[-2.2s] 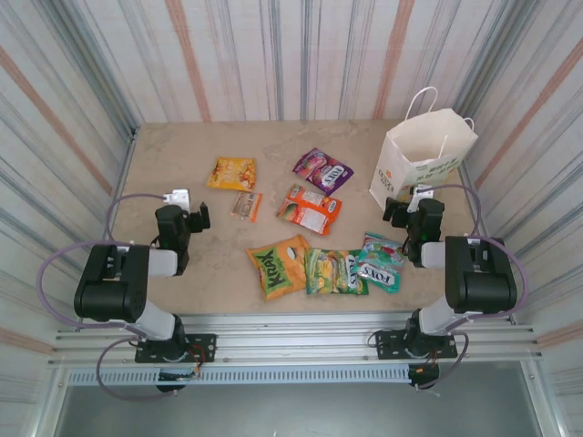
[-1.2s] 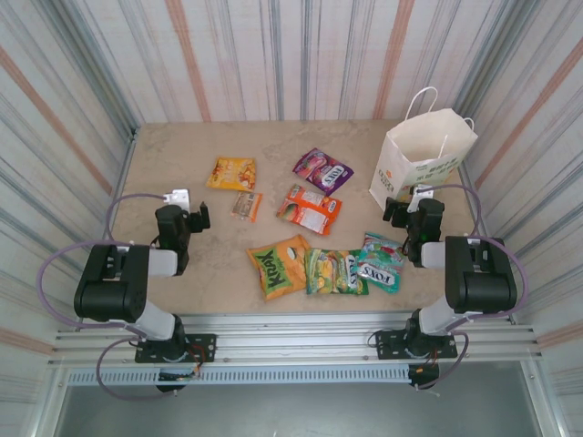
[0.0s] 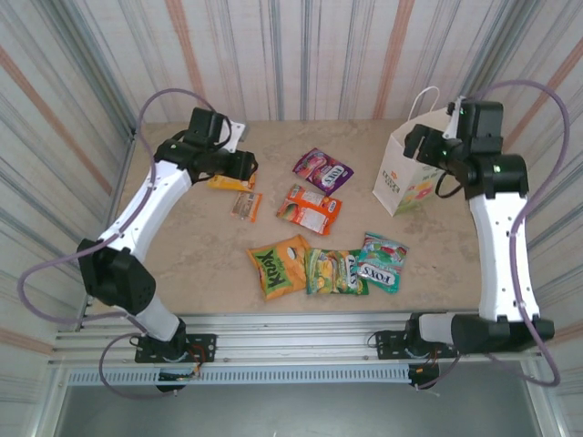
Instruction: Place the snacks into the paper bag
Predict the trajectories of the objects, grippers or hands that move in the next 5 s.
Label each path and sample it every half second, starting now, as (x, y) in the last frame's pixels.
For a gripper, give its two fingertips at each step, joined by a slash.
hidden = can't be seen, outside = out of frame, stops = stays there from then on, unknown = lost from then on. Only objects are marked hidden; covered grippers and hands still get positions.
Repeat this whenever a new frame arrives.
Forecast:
white paper bag: (424, 159) (424, 159) (424, 159) (421, 160) (408, 158) (396, 159) (395, 163) (383, 158) (372, 156) (385, 162) (407, 151)
robot's left gripper: (234, 162)/(256, 167) (253, 173)/(273, 178) (260, 171)/(278, 176) (262, 171)/(279, 175) (264, 169)/(280, 173) (264, 177)/(280, 180) (268, 179)/(283, 182) (269, 179)/(284, 183) (279, 180)/(294, 184) (285, 178)/(300, 181) (285, 177)/(300, 181)
robot's right gripper: (407, 140)/(444, 152) (387, 127)/(415, 138) (387, 125)/(408, 137) (395, 125)/(402, 129) (394, 135)/(394, 135) (380, 149)/(380, 149) (382, 152)/(382, 152) (373, 150)/(392, 149) (380, 140)/(401, 139) (384, 145)/(384, 145) (404, 136)/(404, 136)

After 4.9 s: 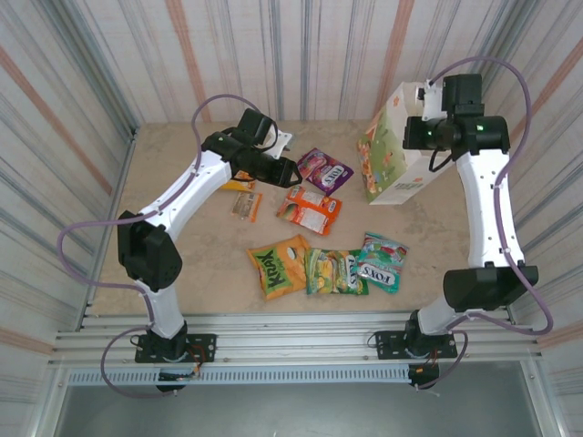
white paper bag: (406, 147) (404, 158) stops
teal Fox's candy packet: (381, 262) (381, 262) (381, 262) (381, 262) (381, 262) (381, 262) (381, 262) (381, 262) (381, 261) (398, 235) (415, 208)
robot's left gripper: (285, 177)/(300, 181) (285, 177)/(300, 181) (304, 156)/(317, 158) (323, 129)/(332, 131) (321, 133)/(331, 134) (322, 159)/(332, 160) (340, 211)/(351, 210) (339, 224)/(349, 223) (339, 225)/(349, 224) (334, 224)/(345, 223) (332, 215)/(343, 214)
robot's right gripper: (407, 135)/(407, 135) (383, 150)/(386, 150) (370, 148)/(380, 148) (374, 147)/(391, 148) (375, 146)/(397, 148) (402, 146)/(426, 150) (398, 233)/(411, 248) (394, 245)/(404, 261) (395, 249)/(400, 257) (402, 250)/(402, 251) (424, 212)/(424, 212)

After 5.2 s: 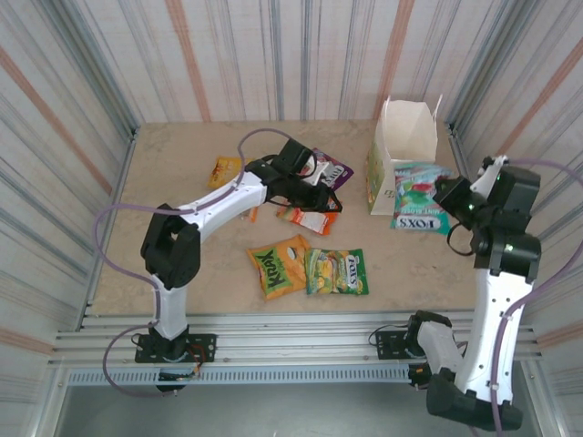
teal Fox's candy packet: (422, 198) (430, 121) (424, 98) (412, 134) (402, 162) stops
orange Krax snack bag: (281, 266) (281, 266) (281, 266) (281, 266) (281, 266) (281, 266) (281, 266) (283, 265) (289, 264) (293, 264) (294, 265)
robot's left gripper: (328, 209)/(340, 209) (308, 187)/(320, 188) (286, 176)/(298, 175) (286, 178)/(298, 177) (283, 184)/(295, 183) (291, 231)/(302, 231) (300, 262)/(312, 260) (301, 268)/(314, 265) (311, 267)/(322, 262) (321, 261)/(330, 257) (325, 257)/(329, 256)
robot's right gripper: (437, 183)/(437, 183) (442, 105)/(443, 105) (432, 81)/(433, 82) (422, 97)/(423, 98) (420, 93)/(434, 99) (388, 193)/(401, 201) (365, 253)/(379, 261) (353, 260)/(366, 268) (348, 265)/(359, 272) (345, 262)/(355, 270) (348, 250)/(359, 258)

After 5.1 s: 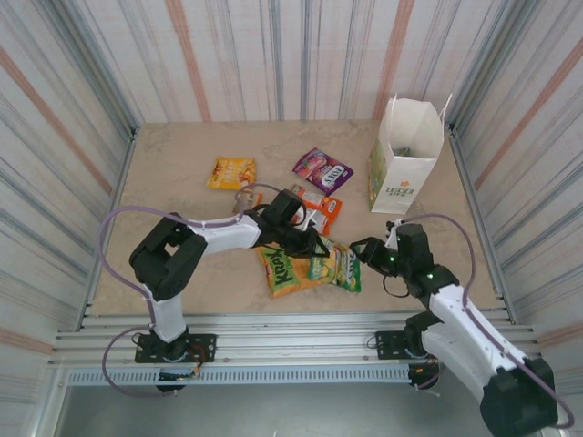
green and yellow Fox's candy packet: (335, 264) (331, 244) (322, 242) (321, 244) (325, 243) (340, 205) (382, 126) (421, 89) (422, 105) (413, 121) (407, 122)
robot's left gripper: (325, 256)/(328, 255) (325, 238)/(326, 239) (315, 236)/(315, 238) (312, 238)/(313, 241) (312, 236)/(312, 241) (298, 204)/(310, 220) (270, 181)/(288, 189) (271, 172)/(289, 179) stops
robot's right gripper: (351, 246)/(362, 253) (355, 228)/(370, 225) (341, 238)/(351, 217) (327, 252)/(330, 237) (328, 247)/(329, 242) (343, 218)/(345, 213) (385, 134)/(389, 131) (425, 85)/(431, 85) (421, 108)/(426, 108) (412, 119)/(418, 119) (400, 122)/(405, 123)

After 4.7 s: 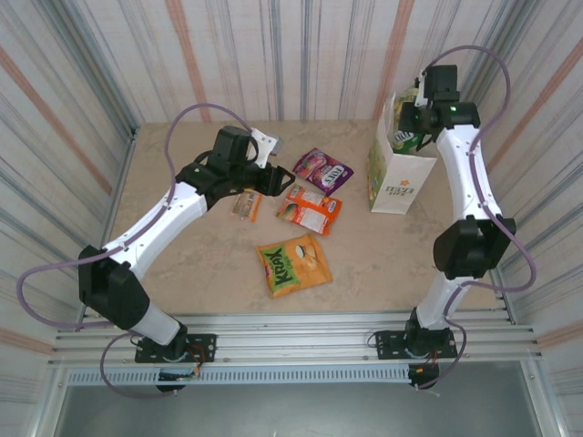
green and yellow Fox's candy packet: (411, 123) (407, 123) (409, 129) (409, 133) (405, 146) (402, 161) stops
orange Krax snack bag: (294, 265) (294, 265) (294, 265) (294, 265) (294, 265) (294, 265) (294, 265) (294, 265) (295, 265) (294, 262) (294, 250)
robot's left gripper: (276, 172)/(293, 179) (274, 171)/(291, 178) (276, 172)/(292, 179) (276, 172)/(292, 179) (276, 173)/(292, 179) (275, 207)/(289, 207) (256, 260)/(270, 253) (261, 275)/(272, 265) (271, 271)/(280, 261) (281, 269)/(285, 263) (281, 247)/(284, 245)
robot's right gripper: (407, 120)/(412, 120) (398, 127)/(403, 127) (405, 128)/(410, 128) (404, 137)/(410, 137) (393, 135)/(406, 136) (377, 148)/(392, 147) (333, 221)/(350, 220) (311, 253)/(326, 251) (305, 262)/(318, 260) (303, 263)/(315, 261) (313, 234)/(326, 233)

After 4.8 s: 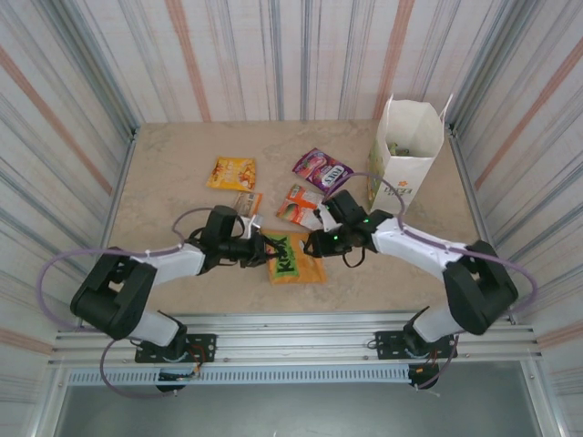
orange Krax snack bag: (293, 257) (295, 239) (302, 219) (312, 213) (320, 211) (332, 196) (370, 149) (420, 103) (426, 105) (417, 121) (411, 135)
robot's left gripper: (280, 256)/(284, 253) (282, 242)/(283, 242) (290, 219)/(291, 219) (302, 213)/(302, 215) (304, 208)/(304, 210) (302, 203)/(304, 210) (288, 192)/(296, 197) (277, 193)/(289, 196) (279, 191)/(291, 192) (273, 188)/(285, 189) (272, 188)/(284, 189)
robot's right gripper: (306, 251)/(319, 250) (322, 225)/(335, 222) (333, 218)/(346, 212) (330, 223)/(334, 211) (331, 219)/(332, 213) (337, 208)/(338, 206) (372, 161)/(374, 160) (428, 102)/(431, 102) (428, 115)/(430, 116) (409, 117)/(411, 117) (401, 117)/(418, 119)

